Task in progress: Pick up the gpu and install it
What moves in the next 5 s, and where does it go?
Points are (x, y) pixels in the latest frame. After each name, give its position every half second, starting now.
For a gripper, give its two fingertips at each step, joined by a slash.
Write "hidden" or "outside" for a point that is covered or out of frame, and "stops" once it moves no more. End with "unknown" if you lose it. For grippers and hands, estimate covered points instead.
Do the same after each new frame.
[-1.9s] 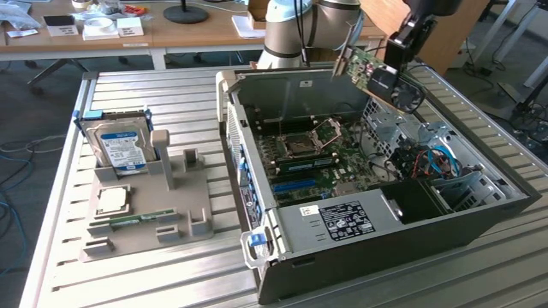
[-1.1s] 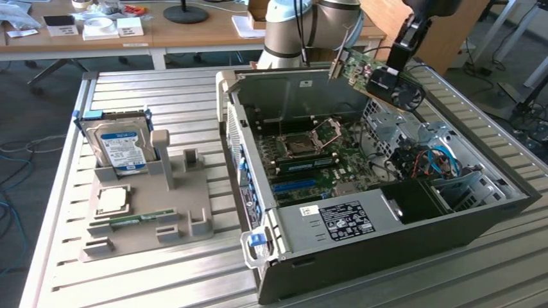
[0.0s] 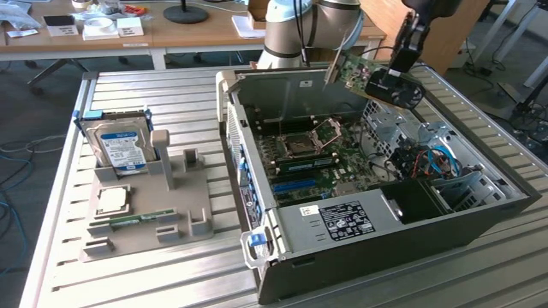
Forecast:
graphics card: (377, 81) (376, 82) (375, 83) (374, 84) (373, 84) (372, 86) (372, 86) (372, 87) (371, 88) (371, 89) (368, 92)
gripper: (387, 80)/(386, 85) (386, 80)/(386, 86) (385, 80)/(386, 86) (384, 81)/(386, 86) (384, 81)/(386, 87) (383, 81)/(386, 87) (382, 82)/(386, 88) (383, 82)/(387, 88) (383, 84)/(387, 90) (380, 85)/(385, 92) (376, 88)/(381, 95)

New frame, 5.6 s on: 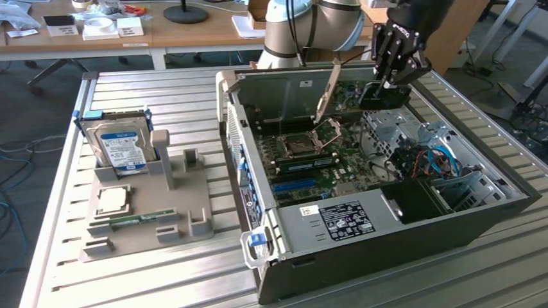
graphics card: (366, 95) (364, 96) (363, 100) (362, 104) (360, 108) (357, 111) (352, 114) (349, 117) (345, 121) (342, 124) (339, 128)
gripper: (375, 90)/(379, 96) (374, 91)/(378, 97) (372, 95)/(377, 101) (372, 100)/(376, 106) (370, 104)/(374, 110) (366, 106)/(370, 113) (361, 109)/(365, 115) (358, 114)/(362, 120) (354, 117)/(358, 124) (350, 120)/(354, 127) (349, 123)/(353, 130)

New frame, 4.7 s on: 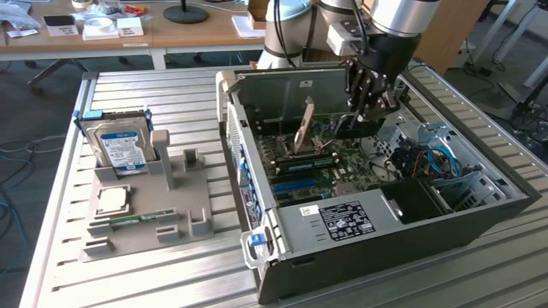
graphics card: (341, 126) (338, 130) (335, 132) (334, 133) (333, 135) (333, 137) (332, 139) (331, 140) (330, 141) (329, 142) (327, 144)
gripper: (350, 121)/(354, 128) (348, 125)/(352, 132) (344, 128)/(348, 135) (343, 129)/(347, 136) (343, 129)/(347, 136) (342, 131)/(346, 138) (341, 133)/(345, 139) (341, 134)/(345, 141) (339, 135)/(343, 142) stops

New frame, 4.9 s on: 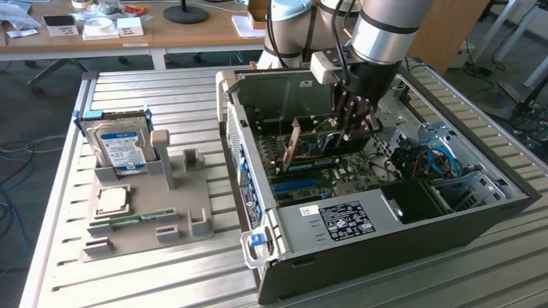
graphics card: (327, 144) (325, 145) (323, 147) (322, 148) (321, 149) (318, 152) (316, 154) (314, 157) (312, 158) stops
gripper: (337, 138)/(341, 145) (335, 140)/(339, 147) (333, 141)/(337, 148) (331, 143)/(335, 150) (331, 143)/(335, 150) (329, 145)/(333, 151) (327, 147)/(331, 154) (324, 149)/(328, 156) (323, 150)/(326, 157) stops

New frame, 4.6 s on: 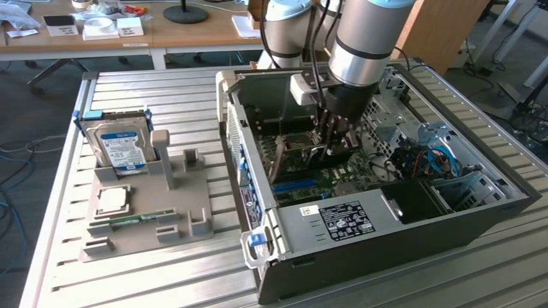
graphics card: (311, 159) (310, 160) (309, 160) (308, 161) (307, 162) (306, 163) (305, 164) (304, 164) (302, 165) (300, 167) (298, 168)
gripper: (321, 151)/(325, 158) (320, 153)/(324, 160) (318, 153)/(322, 160) (317, 155)/(320, 162) (316, 155)/(319, 162) (314, 156)/(317, 163) (313, 157)/(316, 164) (312, 157)/(315, 164) (310, 158)/(313, 165) (306, 162)/(309, 168) (306, 161)/(309, 168)

